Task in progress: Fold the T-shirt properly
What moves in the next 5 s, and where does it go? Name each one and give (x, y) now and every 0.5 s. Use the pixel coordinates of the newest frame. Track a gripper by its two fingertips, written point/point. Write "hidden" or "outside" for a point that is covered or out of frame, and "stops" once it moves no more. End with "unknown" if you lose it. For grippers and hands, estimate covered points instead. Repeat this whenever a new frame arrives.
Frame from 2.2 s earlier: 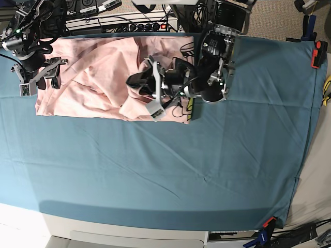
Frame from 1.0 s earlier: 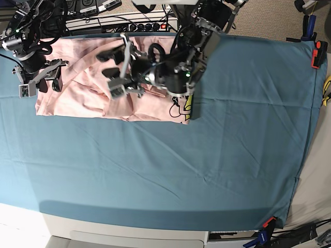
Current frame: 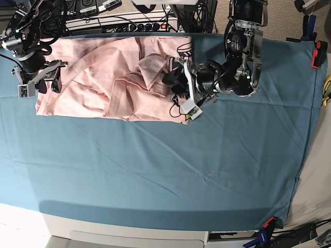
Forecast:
robot's left gripper: (173, 91)/(165, 83) (173, 90)/(170, 87) (159, 85)/(159, 85) (115, 62)/(115, 61) (138, 102)/(138, 102) (129, 102)/(129, 102) (104, 95)/(104, 95) (121, 133)/(121, 133) (191, 134)/(183, 125) (170, 125)/(161, 115) (171, 124)/(162, 113)
robot's right gripper: (62, 85)/(49, 87) (62, 86)/(49, 87) (62, 86)/(49, 87) (62, 86)/(49, 87) (62, 86)/(49, 87) (62, 86)/(49, 88) (62, 87)/(49, 88) (58, 86)/(45, 87) (25, 95)/(9, 93) (43, 84)/(36, 78) (53, 84)/(49, 79)

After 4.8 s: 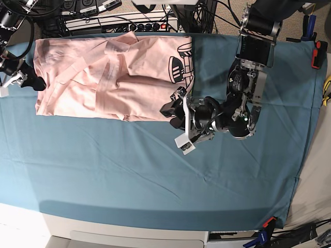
pink printed T-shirt: (115, 78) (115, 78) (117, 78) (118, 78) (129, 78) (152, 78) (155, 80) (156, 82) (157, 82) (159, 82) (167, 83)
robot's left gripper: (171, 124)/(162, 113) (171, 124)/(162, 113) (170, 125)/(162, 114) (171, 125)/(162, 115) (213, 136)/(203, 129) (225, 133)/(215, 126) (225, 133)/(215, 126) (225, 127)/(215, 121) stops
robot's right gripper: (49, 82)/(43, 76) (55, 84)/(51, 80) (59, 85)/(55, 81) (69, 85)/(69, 84) (93, 84)/(92, 84) (148, 82)/(147, 83) (162, 93)/(161, 93) (177, 97)/(169, 103) (196, 82)/(189, 89) (199, 87)/(192, 95) (195, 104)/(189, 112)

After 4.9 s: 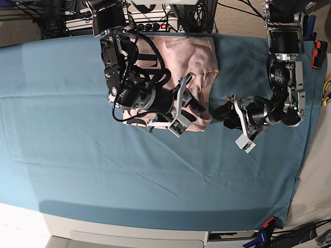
pink printed T-shirt: (167, 83) (167, 83) (167, 83) (167, 83) (168, 82) (168, 81) (168, 82) (171, 78) (165, 78) stops
robot's left gripper: (224, 126)/(215, 119) (231, 124)/(221, 117) (226, 96)/(217, 89) (222, 63)/(211, 55) (207, 51)/(195, 44) (205, 54)/(193, 47) (213, 68)/(212, 68) (213, 62)/(213, 62) (222, 52)/(212, 44) (214, 57)/(202, 51) (206, 55)/(194, 51)
robot's right gripper: (200, 104)/(193, 113) (130, 117)/(116, 122) (88, 117)/(75, 118) (108, 127)/(100, 127) (128, 117)/(119, 119) (140, 118)/(138, 119) (130, 112)/(129, 112) (130, 99)/(129, 99) (118, 110)/(117, 111) (123, 110)/(122, 110) (123, 110)/(122, 110)

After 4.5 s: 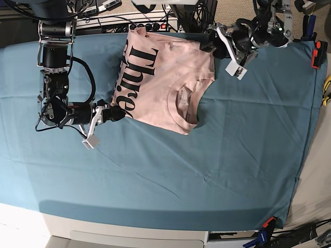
pink printed T-shirt: (164, 79) (163, 80) (161, 81) (164, 84) (170, 88) (176, 93) (177, 94) (177, 95) stops
robot's left gripper: (214, 57)/(202, 51) (206, 55)/(194, 51) (189, 49)/(187, 47) (201, 68)/(198, 67) (208, 100)/(206, 99) (220, 117)/(218, 115) (214, 117)/(212, 115) (217, 121)/(212, 118) (252, 124)/(241, 117) (287, 62)/(276, 57) outside
robot's right gripper: (123, 110)/(122, 110) (123, 110)/(122, 110) (123, 110)/(122, 110) (127, 100)/(126, 100) (131, 83)/(130, 84) (138, 64)/(137, 64) (149, 62)/(148, 62) (151, 60)/(150, 61) (122, 87)/(118, 89) (63, 72)/(57, 74) (78, 4)/(73, 2)

